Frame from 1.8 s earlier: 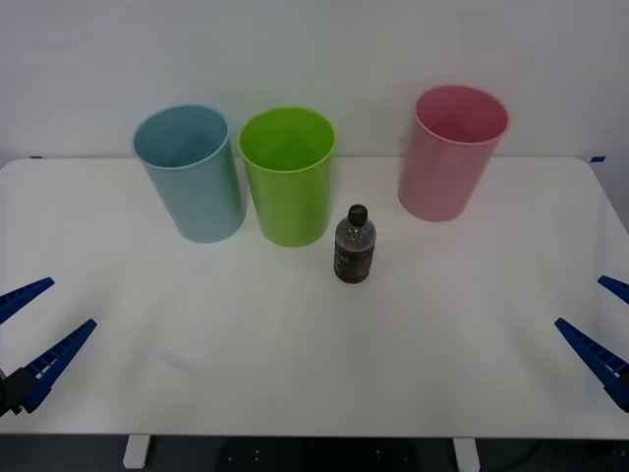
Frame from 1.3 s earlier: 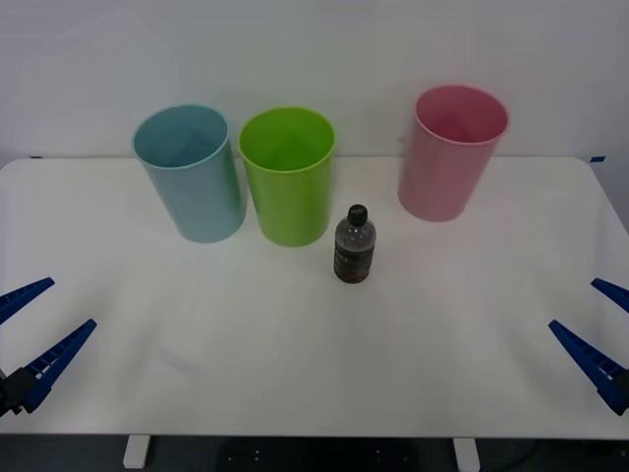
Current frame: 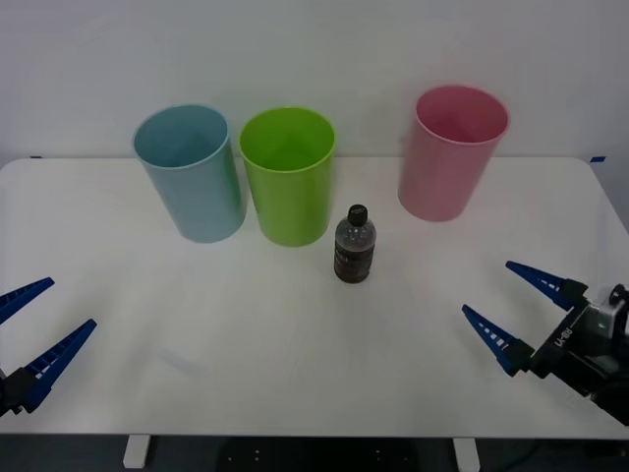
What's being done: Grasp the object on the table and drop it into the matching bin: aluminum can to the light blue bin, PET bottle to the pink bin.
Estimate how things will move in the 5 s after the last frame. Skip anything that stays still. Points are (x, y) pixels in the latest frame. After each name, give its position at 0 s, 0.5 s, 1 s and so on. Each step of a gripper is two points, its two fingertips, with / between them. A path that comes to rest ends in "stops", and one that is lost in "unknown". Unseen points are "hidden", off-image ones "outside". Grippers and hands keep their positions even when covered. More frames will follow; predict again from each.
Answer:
PET bottle with black cap: (355, 246) (355, 246) (355, 246) (355, 246) (355, 246) (354, 246) (352, 246) (349, 247) (359, 237) (369, 227) (379, 217)
robot's right gripper: (467, 305)/(507, 266) (435, 295)/(474, 259) (406, 286)/(446, 252) (378, 279)/(418, 246) (350, 270)/(389, 238) (331, 263)/(371, 231) (320, 259)/(361, 227) (328, 250)/(347, 235) (332, 242)/(341, 235) (340, 227)/(350, 220) (363, 214)/(374, 208)

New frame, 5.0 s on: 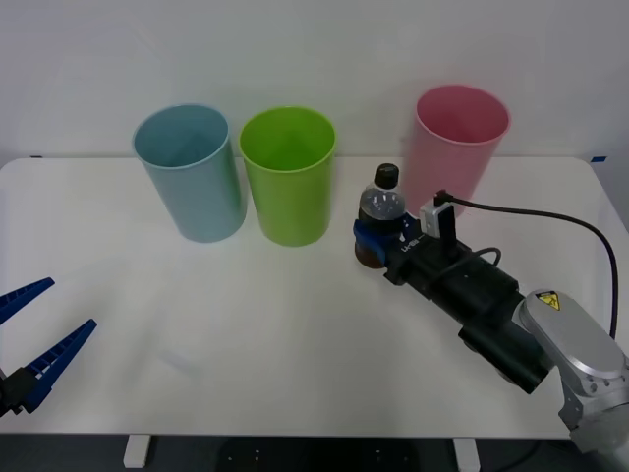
PET bottle with black cap: (379, 217) (412, 176) (440, 130) (466, 82) (492, 35) (493, 35) (490, 43) (464, 103) (443, 150) (441, 164) (444, 163)
robot's right gripper: (363, 214)/(374, 208) (389, 176)/(400, 171) (412, 121)/(423, 118) (440, 62)/(451, 60) (466, 28)/(479, 25) (472, 26)/(485, 23) (470, 33)/(483, 30) (457, 34)/(495, 25) (442, 33)/(498, 20) (435, 53)/(491, 37) (434, 97)/(486, 70)

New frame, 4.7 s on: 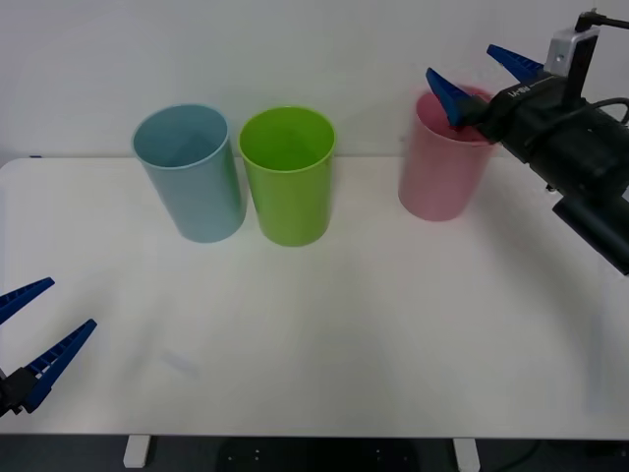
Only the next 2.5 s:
robot's right gripper: (432, 70)/(487, 50) (437, 123)/(487, 90) (450, 180)/(496, 136) (465, 226)/(506, 182) (481, 266)/(518, 219) (494, 296)/(528, 248)

